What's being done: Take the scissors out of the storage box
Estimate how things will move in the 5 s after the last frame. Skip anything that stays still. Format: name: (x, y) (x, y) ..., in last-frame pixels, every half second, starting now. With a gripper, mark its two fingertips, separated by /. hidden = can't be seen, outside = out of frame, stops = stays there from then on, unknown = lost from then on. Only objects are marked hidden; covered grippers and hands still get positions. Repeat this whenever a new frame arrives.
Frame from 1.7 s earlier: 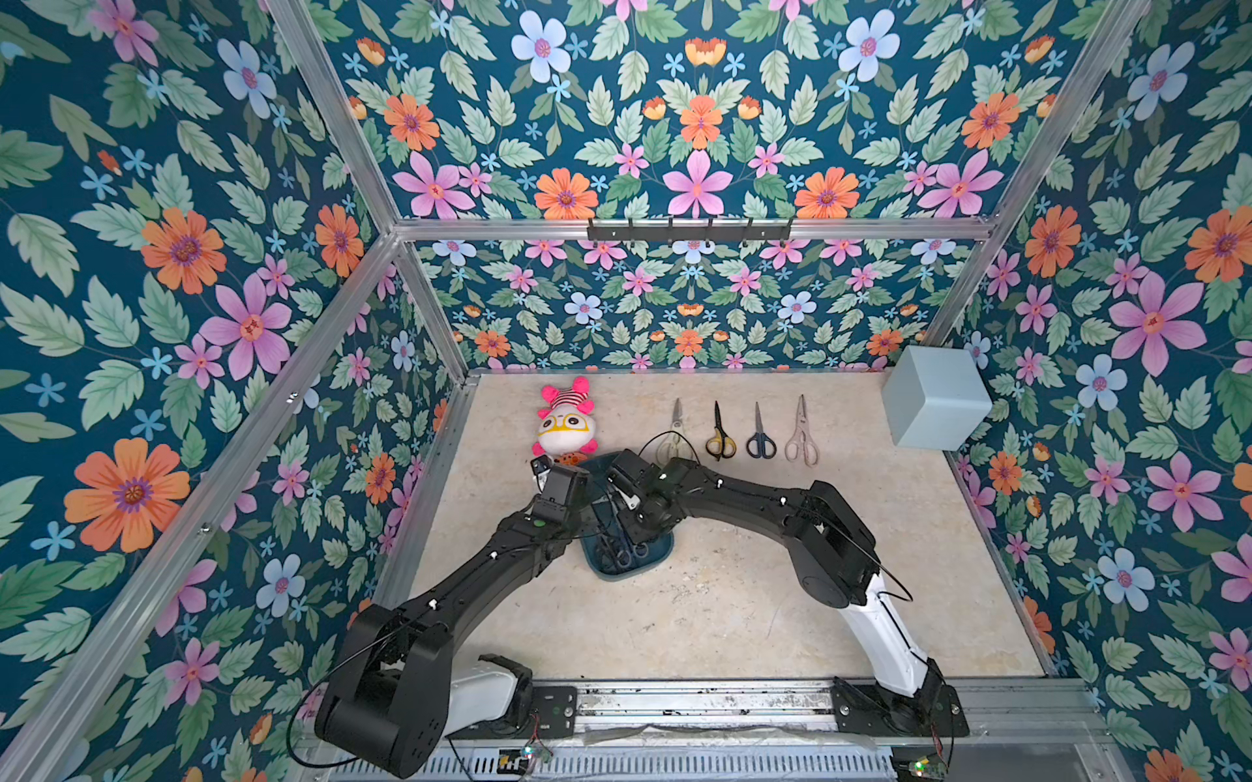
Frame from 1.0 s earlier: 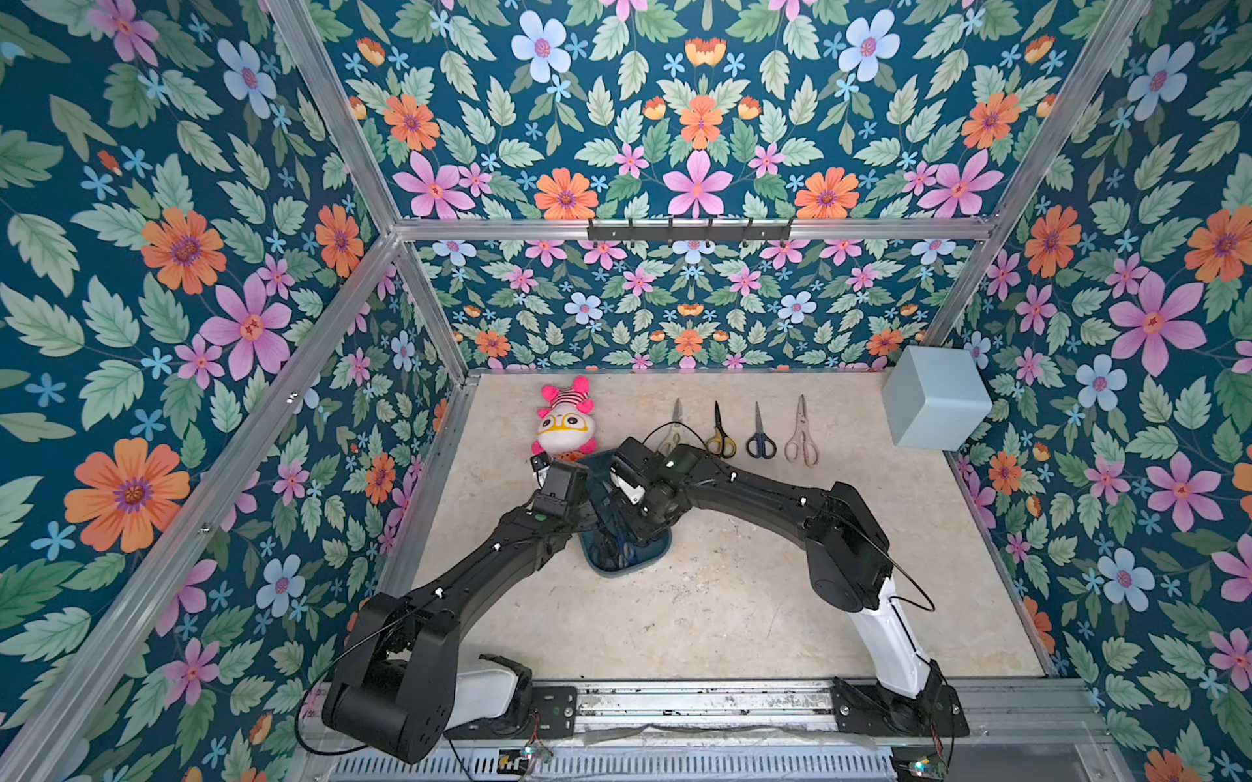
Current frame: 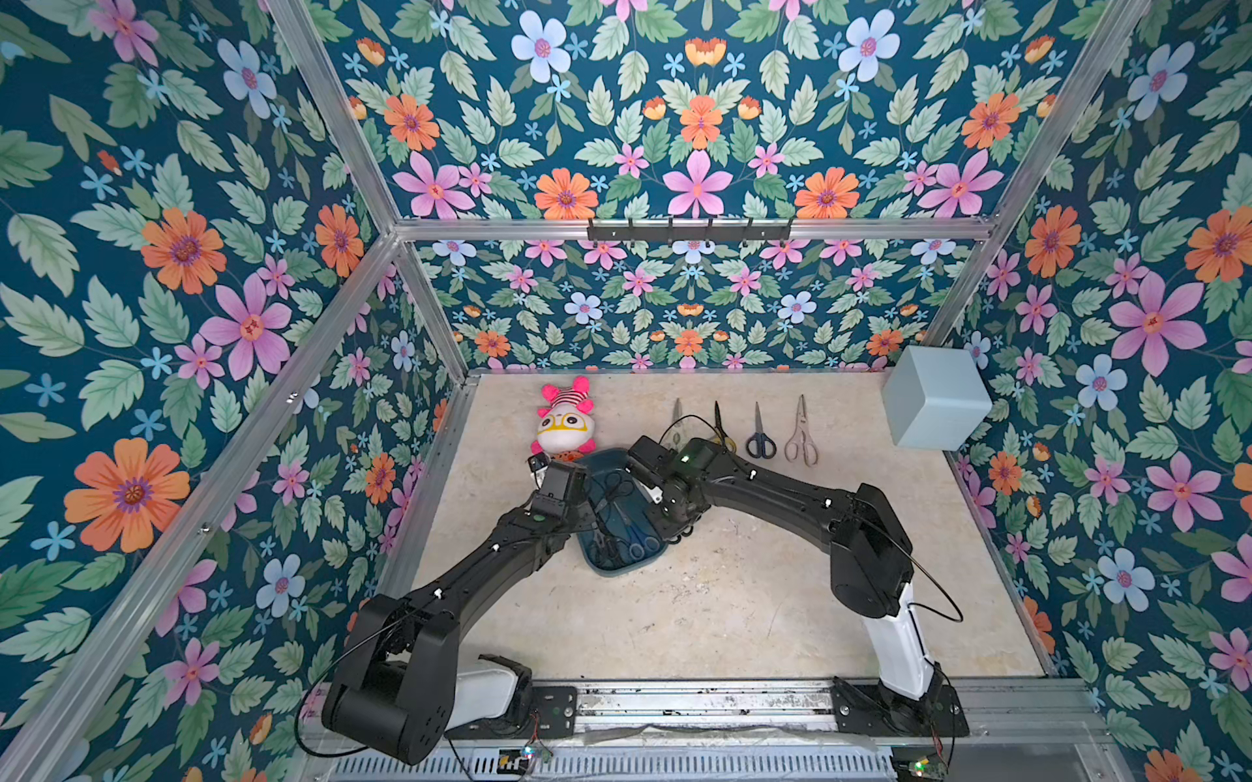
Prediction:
black-handled scissors: (671, 510) (733, 507) (786, 508) (809, 515) stops
robot's right gripper: (669, 525)/(675, 521) (713, 513)/(720, 511) (793, 525)/(801, 525) (809, 527)/(817, 527) (809, 532)/(816, 532) (792, 496)/(810, 497) (678, 471)/(691, 469) (627, 525)/(640, 520) (625, 545)/(641, 539) (624, 546)/(634, 542) (614, 525)/(624, 520)

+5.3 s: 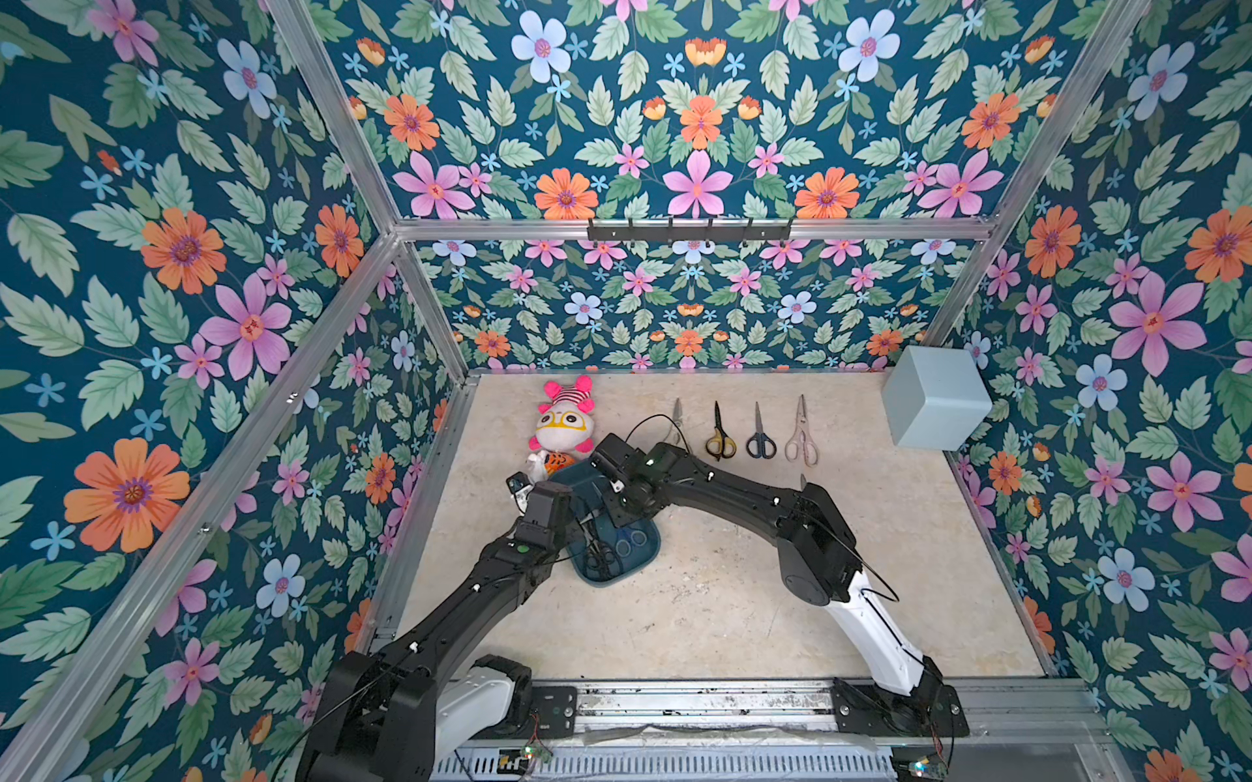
blue-handled scissors: (620, 524) (620, 526) (622, 526) (622, 520) (622, 512) (635, 513) (662, 507) (697, 500) (753, 515) (763, 518) (763, 518)
robot's right gripper: (618, 514)/(629, 509) (624, 547)/(639, 539) (623, 540)/(637, 533) (628, 537)/(629, 536) (625, 529)/(632, 526) (634, 530)/(641, 527) (653, 527)/(660, 524) (691, 512)/(699, 511) (751, 540)/(759, 540) (765, 546)/(773, 546) (757, 526)/(774, 526)

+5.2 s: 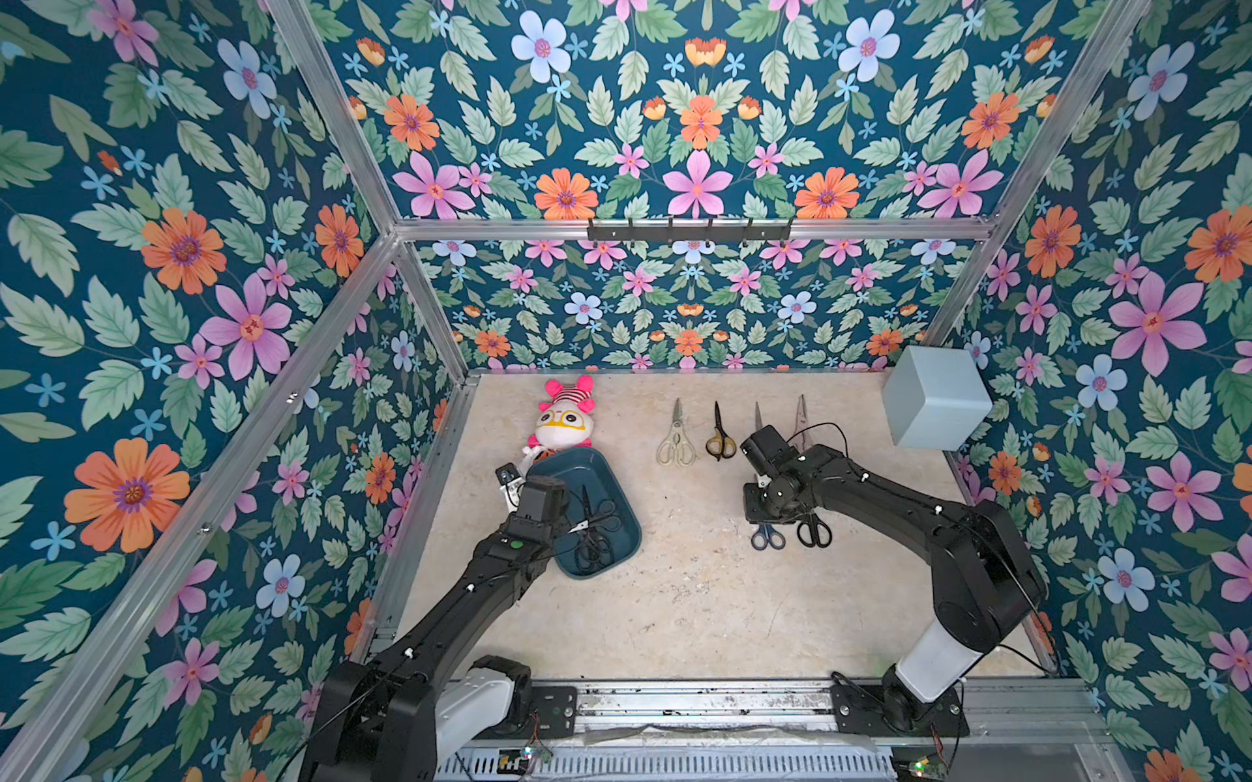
teal storage box: (583, 512) (590, 517) (600, 526) (612, 540) (622, 544) (633, 548) (637, 550) (641, 551) (647, 548) stops
small dark-handled scissors: (591, 520) (597, 526) (608, 541) (618, 558) (629, 561) (641, 564) (644, 565) stops
large all-black scissors: (589, 532) (595, 537) (604, 548) (613, 562) (622, 566) (630, 570) (633, 571) (636, 569) (639, 563) stops
robot's left gripper: (536, 514)/(540, 511) (542, 512)/(547, 510) (558, 517)/(562, 516) (577, 523)/(581, 523) (608, 521)/(612, 522) (577, 498)/(609, 503) (535, 501)/(568, 493) (526, 498)/(558, 488) stops
robot's right gripper: (749, 516)/(766, 516) (652, 495)/(664, 493) (622, 508)/(633, 503) (646, 515)/(656, 510) (674, 516)/(684, 511) (654, 534)/(667, 525) (663, 556)/(673, 542) (669, 564)/(678, 550) (676, 563)/(677, 561) (673, 549)/(674, 548) (675, 562)/(682, 551)

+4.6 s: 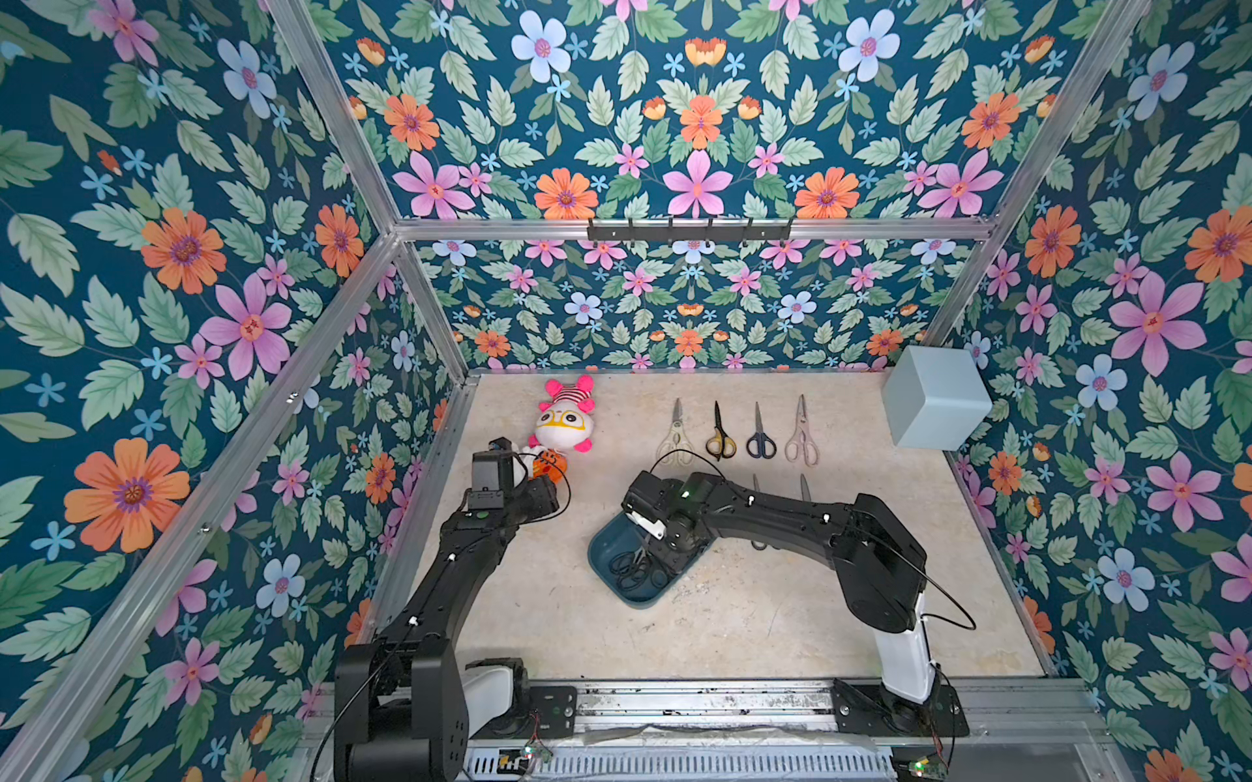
robot's left gripper: (523, 498)/(554, 487) (523, 498)/(554, 487) (523, 499)/(555, 488) (526, 499)/(557, 488) (542, 498)/(570, 484) (565, 488)/(595, 481) (548, 501)/(580, 490) (521, 507)/(554, 493) (512, 511)/(545, 495) stops
robot's right gripper: (674, 551)/(675, 550) (674, 563)/(682, 552) (674, 559)/(676, 555) (672, 541)/(672, 540) (656, 508)/(657, 507) (662, 542)/(672, 536) (641, 564)/(657, 557) (660, 579)/(674, 574) (658, 583)/(671, 579) (666, 580)/(668, 580) (662, 564)/(668, 562)

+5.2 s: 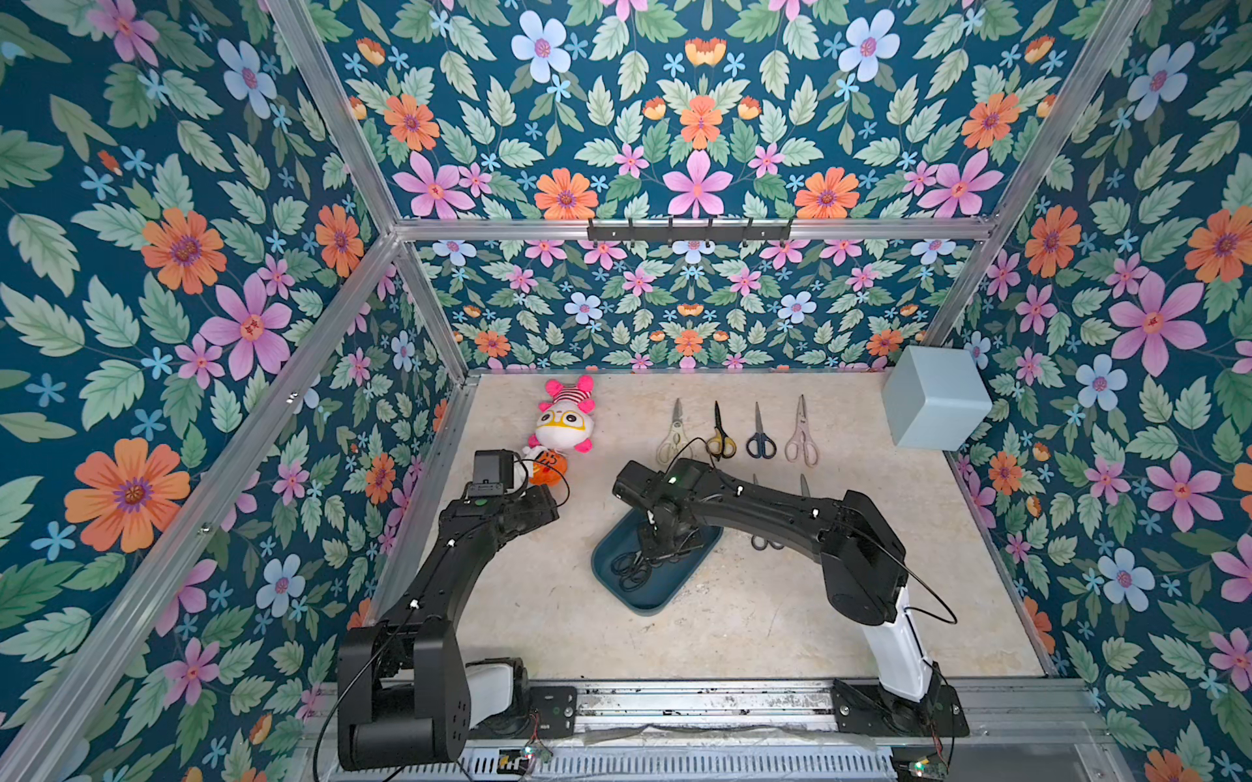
teal storage box: (657, 547) (657, 547) (657, 547) (657, 545) (655, 536) (642, 536) (622, 528) (613, 527) stops
small dark-handled scissors: (669, 538) (738, 493) (758, 504) (769, 509) (765, 505) (745, 505) (725, 510) (716, 508) stops
large all-black scissors: (648, 561) (648, 561) (648, 561) (647, 559) (646, 554) (636, 554) (628, 550) (623, 547) stops
robot's left gripper: (527, 518)/(557, 505) (582, 510)/(609, 507) (611, 512)/(634, 515) (616, 522)/(630, 525) (616, 530)/(620, 531) (603, 529)/(607, 529) (576, 530)/(580, 530) (571, 542)/(576, 541) (564, 542)/(569, 541) (547, 530)/(566, 525) (512, 525)/(528, 514)
robot's right gripper: (661, 556)/(668, 554) (728, 505)/(735, 504) (767, 518)/(774, 517) (767, 526)/(775, 525) (761, 519)/(768, 518) (733, 522)/(740, 522) (718, 529)/(725, 529) (714, 522)/(725, 521) (703, 505)/(718, 503) (627, 507)/(642, 504) (619, 540)/(635, 535)

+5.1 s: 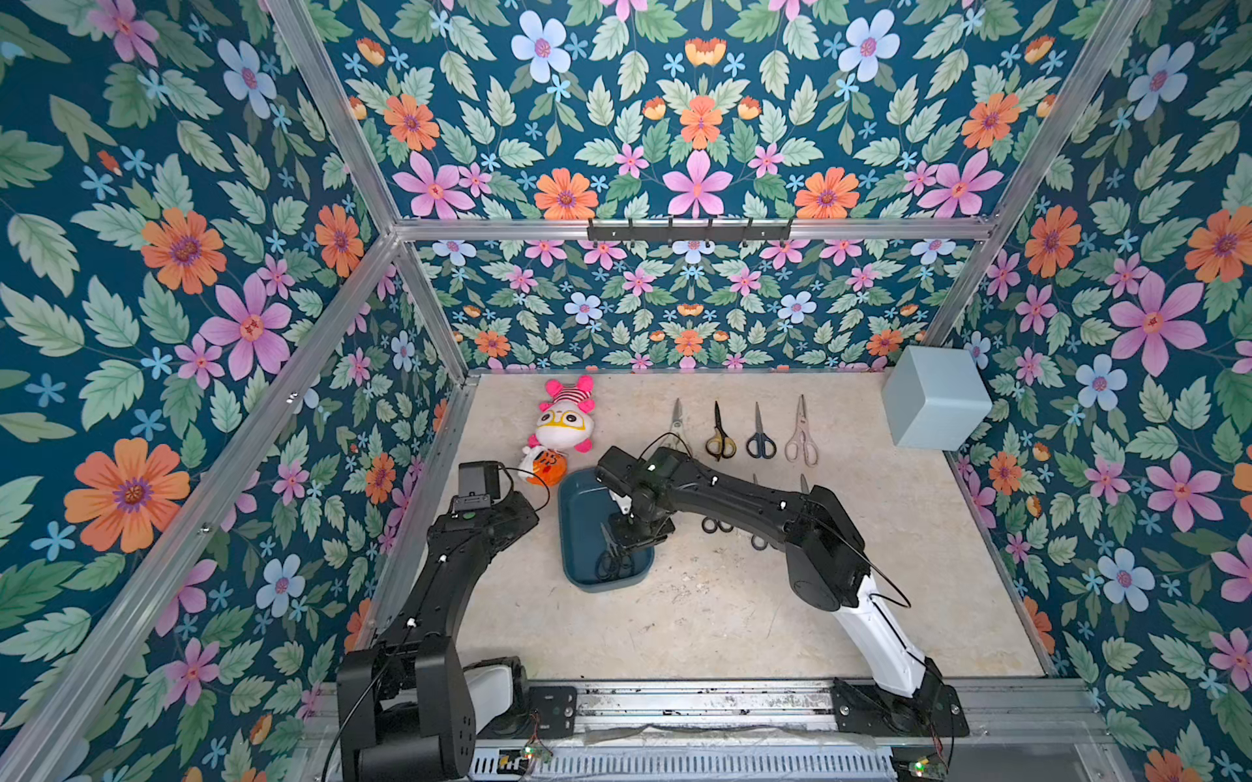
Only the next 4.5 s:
large all-black scissors: (616, 545) (618, 545) (618, 545) (616, 536) stops

